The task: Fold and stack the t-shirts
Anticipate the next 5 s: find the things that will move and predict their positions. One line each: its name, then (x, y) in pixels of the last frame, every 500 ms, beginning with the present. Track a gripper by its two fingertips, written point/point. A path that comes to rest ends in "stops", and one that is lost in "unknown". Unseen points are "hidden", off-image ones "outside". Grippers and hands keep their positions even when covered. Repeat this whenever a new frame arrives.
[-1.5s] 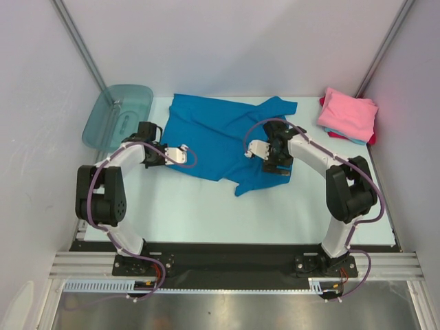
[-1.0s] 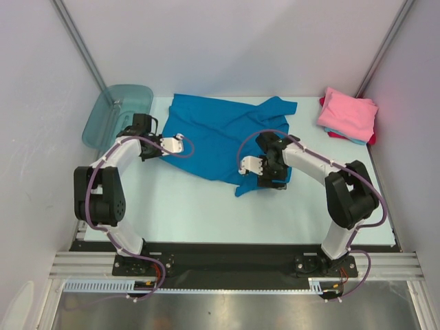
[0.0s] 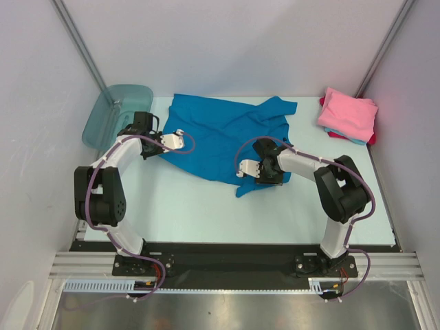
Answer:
robot's left gripper: (152, 152)/(152, 152) (155, 153)/(155, 153) (157, 153)/(157, 153) (159, 153)/(159, 153) (159, 153)/(159, 153) (159, 153)/(159, 153) (159, 152)/(159, 152) (159, 147)/(159, 147) (160, 148)/(160, 148) (160, 148)/(160, 148) (156, 150)/(156, 150)
robot's right gripper: (276, 183)/(276, 176) (274, 161)/(274, 161) (271, 157)/(273, 147) (279, 156)/(281, 145) (278, 170)/(280, 160) (266, 174)/(267, 168) (264, 165)/(264, 165) (272, 163)/(272, 163) (271, 160)/(271, 160) (270, 137)/(270, 137) (299, 161)/(299, 161)

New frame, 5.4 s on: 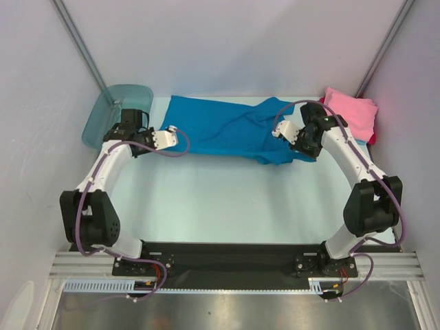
blue t-shirt: (232, 130) (232, 135) (230, 141) (227, 151) (226, 151) (225, 153) stops
robot's left gripper: (143, 147)/(143, 147) (145, 158)/(145, 158) (151, 174)/(151, 174) (159, 180)/(159, 180) (157, 180)/(157, 180) (158, 160)/(156, 168) (166, 141)/(170, 150) (165, 132)/(170, 140) (164, 130)/(170, 138) (165, 129)/(170, 137) (176, 143)/(176, 143)
robot's right gripper: (309, 156)/(309, 156) (313, 157)/(313, 157) (317, 153)/(317, 153) (292, 173)/(292, 173) (289, 173)/(289, 170) (291, 158)/(291, 138) (274, 131)/(274, 131) (284, 129)/(284, 129) (288, 126)/(288, 126) (278, 129)/(278, 129) (275, 131)/(275, 131)

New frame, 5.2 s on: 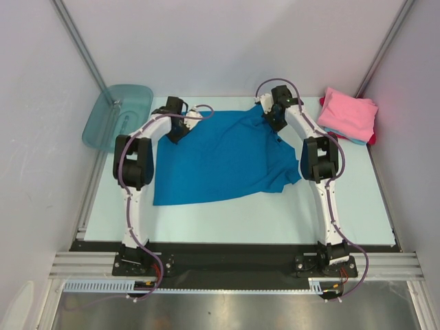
blue t-shirt: (224, 155) (224, 155) (224, 155) (224, 155) (224, 155) (224, 155) (225, 155) (227, 154) (230, 153) (236, 152) (240, 150)
robot's left gripper: (176, 142)/(176, 142) (173, 141)/(173, 141) (173, 141)/(173, 141) (173, 141)/(173, 141) (172, 141)/(172, 141) (172, 141)/(172, 141) (171, 142)/(171, 142) (171, 142)/(171, 142) (169, 144)/(169, 144) (163, 135)/(176, 149) (166, 129)/(176, 146)
robot's right gripper: (274, 132)/(274, 132) (276, 132)/(276, 132) (299, 130)/(299, 130) (284, 128)/(284, 128) (273, 129)/(273, 129) (273, 134)/(273, 134) (281, 131)/(281, 131) (287, 130)/(287, 130) (294, 129)/(294, 129) (300, 128)/(300, 128) (307, 128)/(307, 128)

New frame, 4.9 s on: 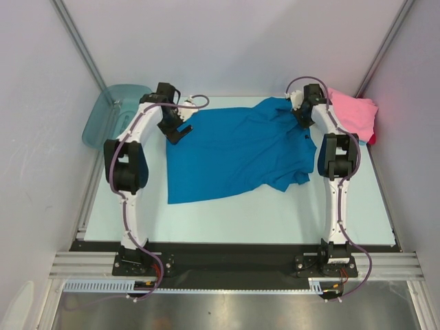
blue t-shirt: (240, 151) (244, 149) (244, 149) (243, 150) (242, 150) (240, 150) (235, 152) (231, 152) (228, 152) stops
robot's left gripper: (165, 128)/(177, 144) (174, 143)/(177, 161) (185, 143)/(181, 160) (182, 146)/(179, 162) (175, 147)/(178, 163) (171, 148)/(174, 165) (166, 149)/(166, 166) (152, 150)/(153, 167) (155, 124)/(163, 142) (160, 135)/(170, 152) (169, 133)/(178, 151)
robot's right gripper: (304, 128)/(304, 128) (298, 133)/(310, 123) (288, 118)/(301, 104) (291, 111)/(304, 97) (291, 109)/(304, 94) (290, 106)/(304, 91) (290, 106)/(304, 91) (292, 110)/(306, 96) (294, 149)/(305, 137) (303, 135)/(303, 135) (282, 117)/(282, 117)

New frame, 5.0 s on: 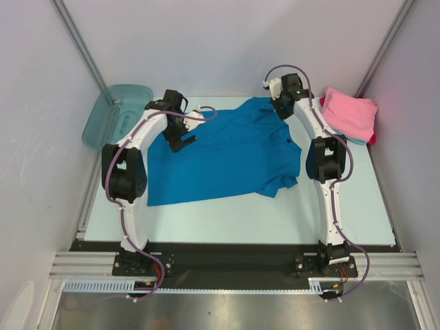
blue t-shirt: (224, 152) (224, 152) (224, 152) (226, 151) (227, 150) (229, 149) (229, 149) (229, 150) (231, 150) (238, 153) (246, 156)
robot's left gripper: (169, 133)/(178, 151) (168, 132)/(178, 150) (168, 132)/(178, 150) (164, 133)/(173, 152) (163, 134)/(172, 153) (165, 140)/(174, 159) (167, 141)/(176, 160) (166, 146)/(175, 165) (165, 152)/(172, 172) (165, 166)/(168, 186) (168, 131)/(174, 153)
robot's right gripper: (281, 117)/(281, 117) (274, 125)/(274, 125) (274, 127)/(274, 127) (284, 121)/(284, 121) (282, 119)/(295, 109) (294, 150)/(294, 150) (301, 166)/(301, 166) (301, 166)/(301, 166) (308, 171)/(308, 171) (326, 185)/(326, 185) (314, 146)/(322, 140)

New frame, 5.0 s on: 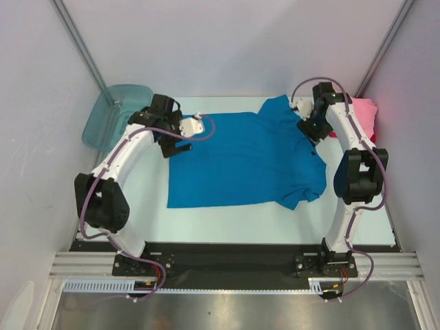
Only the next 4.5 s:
robot's left gripper: (168, 131)/(174, 153) (187, 124)/(187, 124) (190, 137)/(190, 137) (189, 145)/(189, 145) (189, 144)/(189, 144) (187, 144)/(187, 144) (186, 142)/(186, 142) (180, 133)/(180, 133) (179, 129)/(179, 129) (165, 108)/(178, 124)
robot's right gripper: (314, 146)/(322, 140) (295, 123)/(295, 123) (282, 132)/(282, 132) (285, 134)/(285, 134) (292, 123)/(292, 123) (294, 126)/(294, 126) (294, 126)/(294, 126) (298, 120)/(298, 120) (304, 115)/(304, 115) (307, 103)/(319, 96)

